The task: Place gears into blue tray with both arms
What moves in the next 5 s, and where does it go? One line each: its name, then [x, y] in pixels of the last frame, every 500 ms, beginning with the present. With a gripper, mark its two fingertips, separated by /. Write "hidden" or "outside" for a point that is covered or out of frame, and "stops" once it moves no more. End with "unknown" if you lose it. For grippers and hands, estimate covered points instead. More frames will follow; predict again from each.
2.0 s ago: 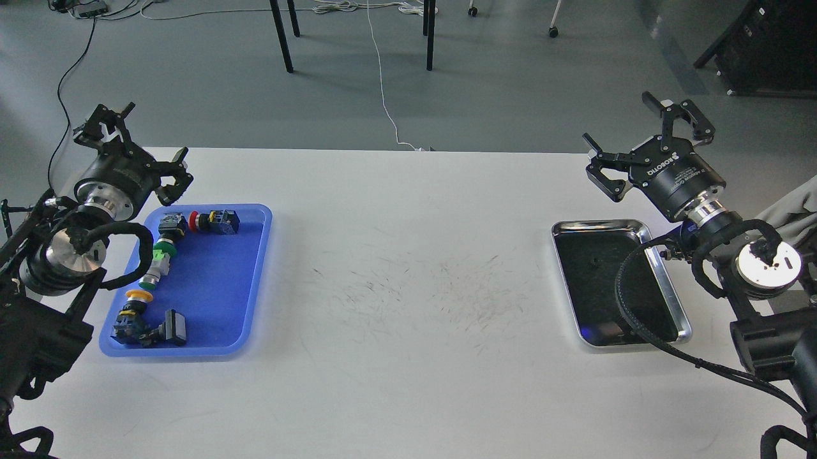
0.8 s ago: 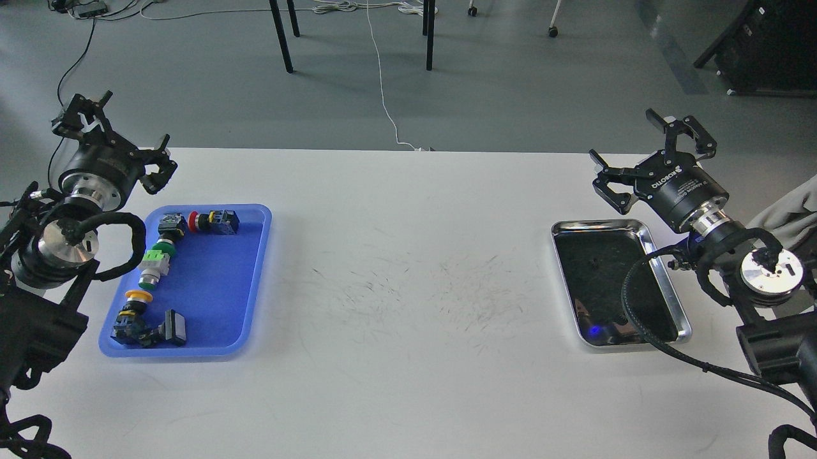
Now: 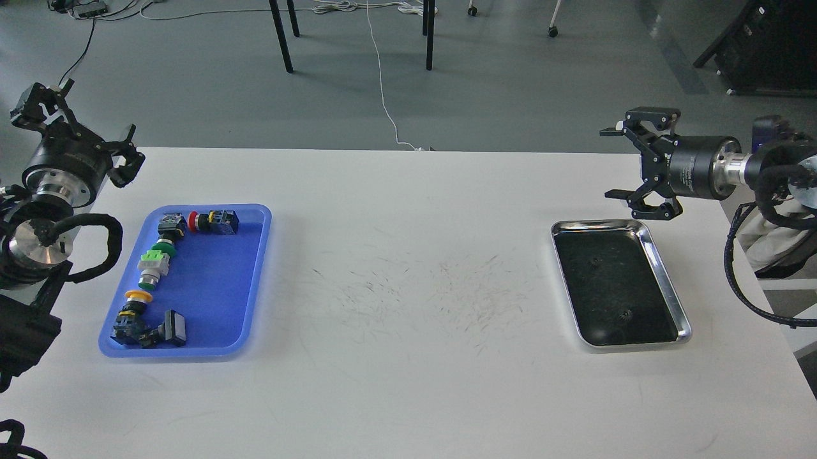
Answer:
small black gear: [594, 261] [594, 261] [594, 261] [594, 261] [594, 261] [594, 261] [594, 261] [590, 258] [513, 184] [380, 196] [384, 302]
robot's left gripper: [66, 87]/[125, 126] [49, 95]/[110, 133] [45, 92]/[106, 131] [44, 94]/[106, 133] [45, 95]/[106, 133] [42, 94]/[104, 132] [41, 94]/[103, 132] [38, 93]/[100, 132] [36, 93]/[98, 132] [27, 91]/[90, 130] [4, 85]/[70, 126]
robot's right gripper: [604, 134]/[609, 190] [584, 172]/[624, 206] [583, 213]/[635, 221] [578, 247]/[629, 245] [587, 256]/[638, 254] [578, 258]/[626, 256] [579, 262]/[606, 261] [587, 258]/[588, 258] [517, 179]/[517, 179] [371, 181]/[372, 181] [377, 307]/[377, 307]

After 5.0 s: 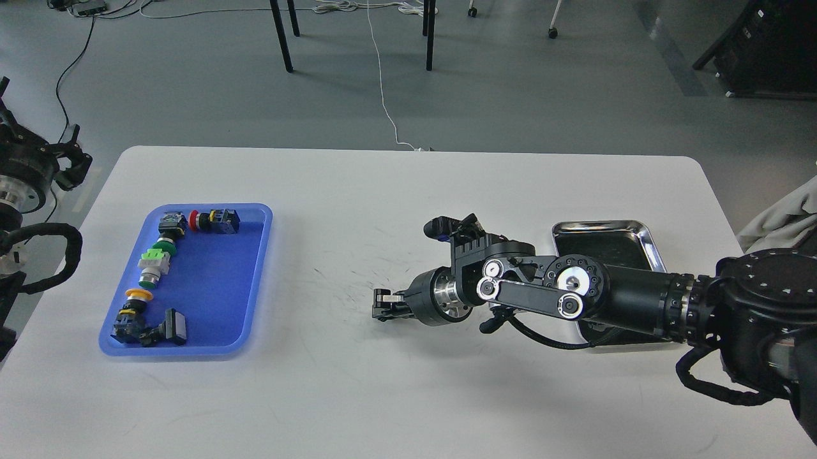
robot's left gripper: [3, 85]/[69, 126] [1, 83]/[67, 124] [2, 84]/[68, 125] [4, 84]/[70, 125] outside/[60, 131] outside/[35, 76] outside/[56, 56] [153, 21]/[167, 73] [295, 164]/[269, 179] [353, 289]/[319, 259] [388, 327]/[358, 291]
robot's right gripper: [380, 311]/[381, 311] [378, 313]/[395, 316] [361, 282]/[395, 292] [352, 159]/[390, 187] [430, 31]/[430, 91] [563, 10]/[514, 59] [595, 42]/[540, 77] [618, 76]/[561, 107] [635, 101]/[577, 128] [631, 106]/[574, 133] [631, 121]/[575, 146]

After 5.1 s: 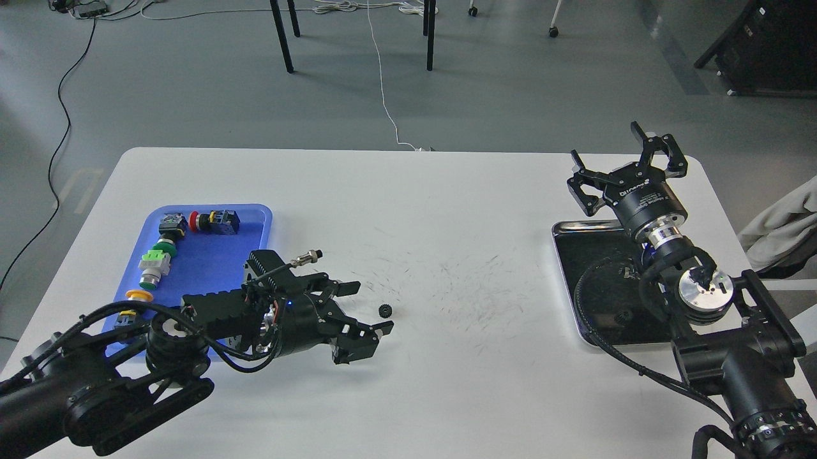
small black gear: [386, 311] [386, 311] [385, 311] [382, 307] [358, 287] [246, 210] [200, 220] [210, 254] [214, 263] stops
robot's left gripper: [391, 325]/[361, 290] [413, 329]/[386, 301] [397, 322]/[376, 301] [384, 312]/[382, 309] [373, 283]/[372, 282] [248, 196]/[246, 195] [200, 229]/[198, 228] [213, 254]/[207, 252] [226, 260]/[187, 247] [154, 124]/[116, 143] [92, 63]/[125, 116]
robot's right gripper: [631, 126]/[577, 151] [635, 145]/[583, 172] [635, 144]/[583, 172] [635, 140]/[583, 168] [635, 137]/[583, 166] [634, 130]/[581, 159] [631, 127]/[579, 157] [633, 129]/[581, 159] [634, 128]/[582, 158] [599, 87]/[550, 128] [512, 68]/[512, 132]

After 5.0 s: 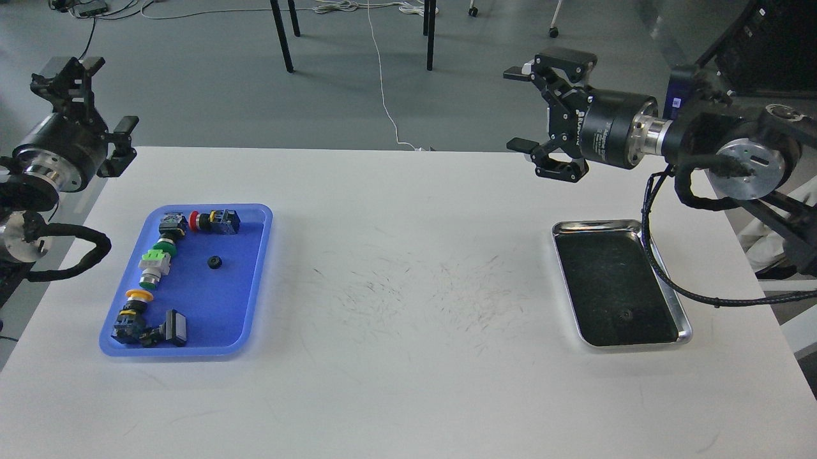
small black gear: [625, 314] [625, 314] [625, 314] [625, 314] [622, 311] [585, 240] [411, 176] [384, 263] [374, 299] [371, 306] [371, 306]
robot's left gripper: [93, 63]/[127, 116] [93, 56]/[142, 107] [87, 63]/[134, 115] [86, 64]/[133, 115] [79, 61]/[126, 113] [71, 59]/[119, 112] [55, 55]/[105, 108] [42, 57]/[92, 110] [38, 56]/[89, 109] [41, 58]/[91, 110] [21, 65]/[73, 116]
robot's right gripper: [508, 73]/[510, 137] [560, 259]/[613, 271] [607, 312]/[662, 313] [603, 313]/[653, 313] [613, 311]/[628, 311] [600, 274]/[601, 274] [377, 163]/[378, 163] [384, 264]/[385, 265] [363, 289]/[375, 298] [352, 276]/[378, 298] [367, 153]/[383, 199]

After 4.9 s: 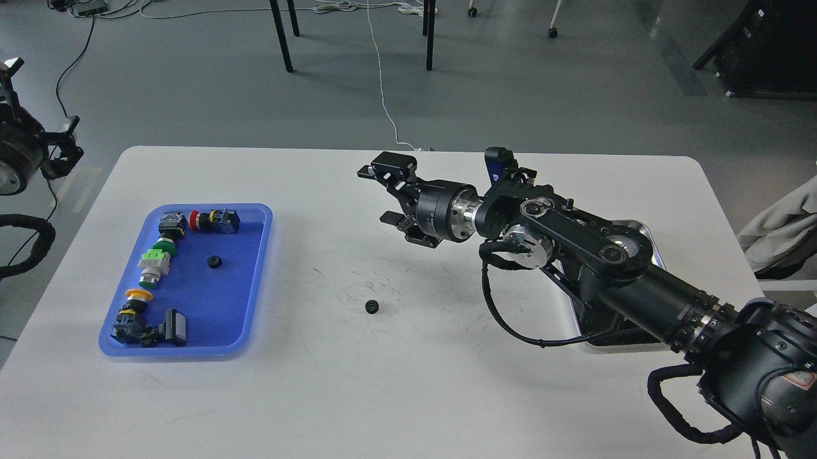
small black gear: [371, 306] [371, 306] [371, 306] [371, 306] [371, 306] [371, 306] [373, 307] [358, 290] [314, 241] [201, 236] [204, 277]
robot's left gripper: [16, 66]/[68, 117] [43, 28]/[79, 91] [221, 87]/[230, 149] [335, 244]/[295, 247] [380, 316]/[343, 278] [389, 323]/[360, 294] [389, 323]/[371, 306] [377, 315]/[372, 310] [334, 256]/[330, 253] [197, 245]/[192, 244] [205, 280]/[199, 279]
robot's right gripper: [361, 172]/[381, 215] [494, 49]/[456, 103] [706, 113]/[642, 141] [736, 168]/[675, 188] [708, 165]/[651, 188] [702, 165]/[645, 189] [702, 162]/[645, 186] [702, 161]/[645, 185] [702, 159]/[645, 183] [702, 149]/[644, 175] [704, 148]/[647, 175]

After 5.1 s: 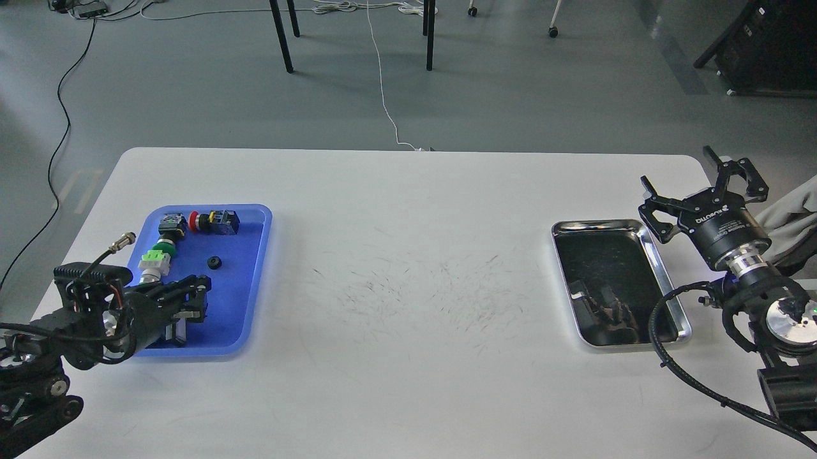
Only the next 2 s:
robot's left gripper: [207, 282]/[199, 281] [219, 290]/[172, 284] [183, 73]/[160, 111] [136, 49]/[175, 100] [166, 90]/[210, 133]
robot's right gripper: [704, 148]/[647, 175] [704, 144]/[646, 172] [667, 115]/[611, 149] [662, 111]/[605, 146] [667, 101]/[610, 136]

